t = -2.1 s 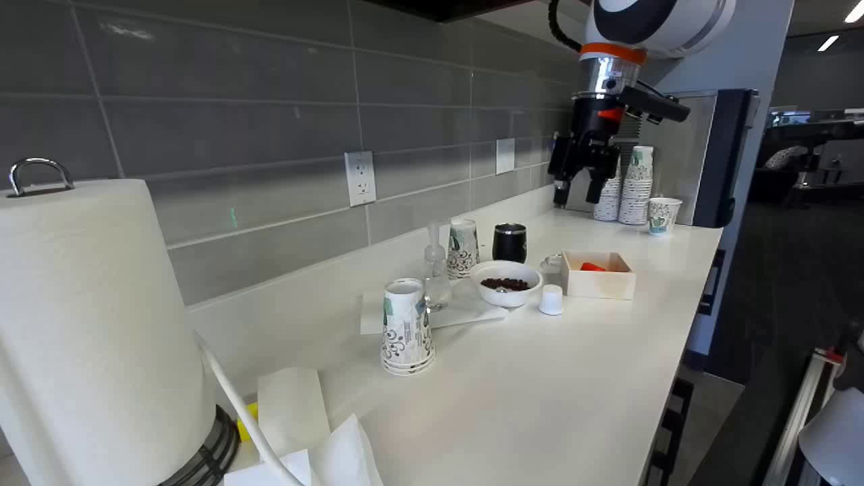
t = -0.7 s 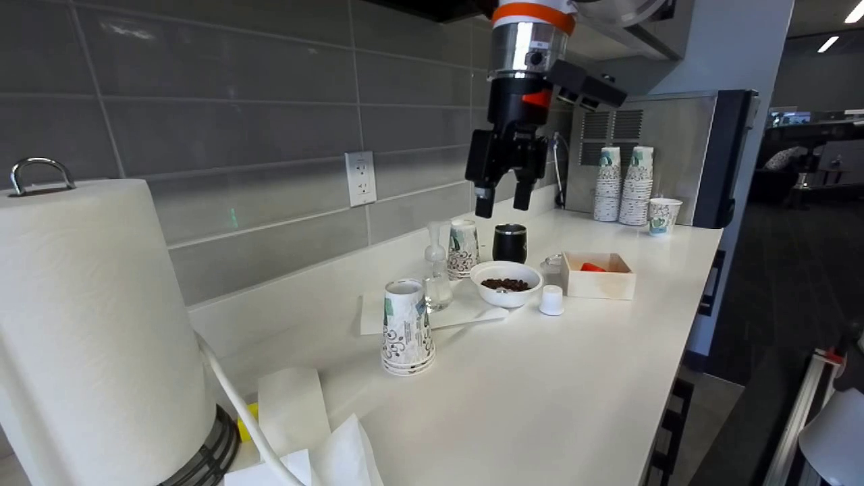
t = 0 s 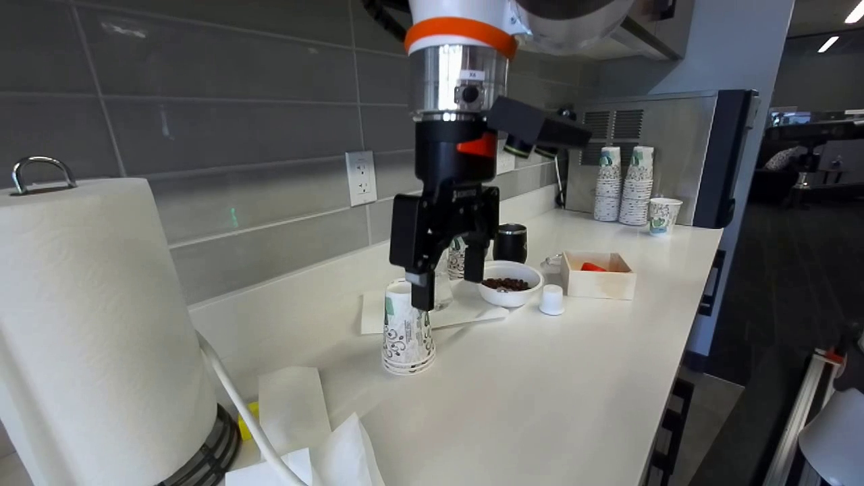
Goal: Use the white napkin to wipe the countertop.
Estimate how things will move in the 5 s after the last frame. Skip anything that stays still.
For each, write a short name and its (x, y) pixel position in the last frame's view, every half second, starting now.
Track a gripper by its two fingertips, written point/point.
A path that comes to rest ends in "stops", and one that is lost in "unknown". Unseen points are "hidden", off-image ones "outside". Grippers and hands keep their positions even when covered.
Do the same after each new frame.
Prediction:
white napkin: (319, 474) (319, 474) (319, 475) (319, 477) (317, 479) (308, 469) (327, 442) (409, 439) (480, 432) (519, 410) (501, 397)
gripper: (471, 281)/(426, 308) (434, 353)/(374, 385) (402, 428)/(331, 471) (382, 460)/outside (357, 480)/outside (336, 473)/(335, 474) (344, 398)/(343, 398) (436, 394)/(436, 395) (505, 413)/(505, 414) (553, 388)/(553, 388) (518, 366)/(517, 367)

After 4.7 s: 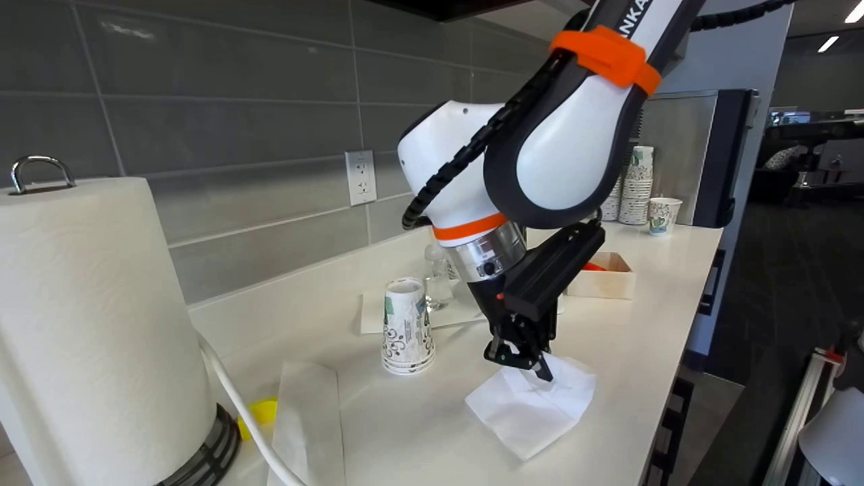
white napkin: (532, 402) (486, 395) (449, 407) (459, 447) (519, 446) (574, 406) (535, 377) (480, 385) (535, 412) (599, 386) (568, 360)
gripper: (547, 374)/(546, 375) (503, 368)/(503, 368) (466, 390)/(465, 390) (472, 452)/(471, 453) (578, 458)/(578, 459) (595, 393)/(594, 394) (550, 374)/(550, 374) (499, 385)/(499, 385) (546, 419)/(546, 419) (624, 386)/(624, 387) (589, 361)/(588, 361)

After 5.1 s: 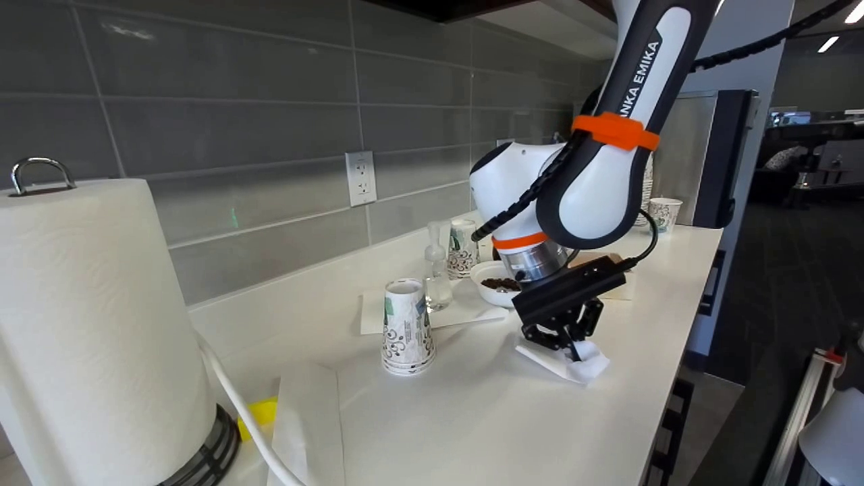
white napkin: (563, 356) (570, 361) (578, 367) (591, 372) (646, 368) (617, 348) (554, 329) (513, 329) (513, 349) (551, 349) (599, 340)
gripper: (580, 358)/(580, 359) (523, 351)/(523, 351) (529, 375)/(528, 375) (609, 353)/(608, 353) (676, 355)/(676, 356) (651, 338)/(650, 338) (572, 323)/(572, 324) (526, 323)/(525, 323) (513, 358)/(512, 358) (591, 372)/(590, 373) (633, 364)/(632, 364)

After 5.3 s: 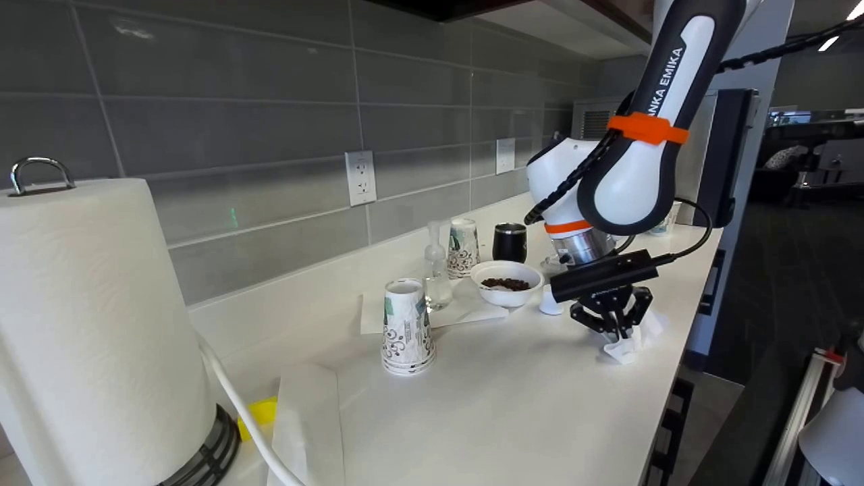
white napkin: (630, 335) (596, 324) (527, 325) (484, 353) (516, 377) (516, 363) (506, 352) (427, 359) (371, 344) (326, 412) (316, 438)
gripper: (626, 346)/(625, 346) (598, 333)/(597, 333) (524, 335)/(524, 335) (480, 364)/(479, 364) (516, 389)/(515, 389) (588, 371)/(587, 371) (518, 352)/(517, 352) (433, 349)/(433, 349) (360, 338)/(359, 339) (298, 408)/(297, 409) (305, 450)/(304, 451)

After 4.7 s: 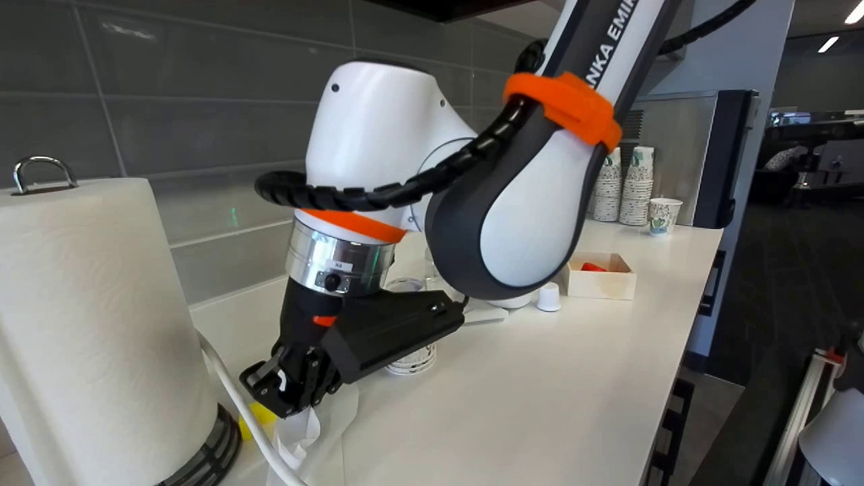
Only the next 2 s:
white napkin: (311, 435) (319, 440) (329, 440) (346, 429) (379, 436)
gripper: (295, 428)/(293, 428) (307, 450)/(304, 453) (326, 422)/(285, 449) (328, 379)/(256, 416) (344, 327)/(279, 357)

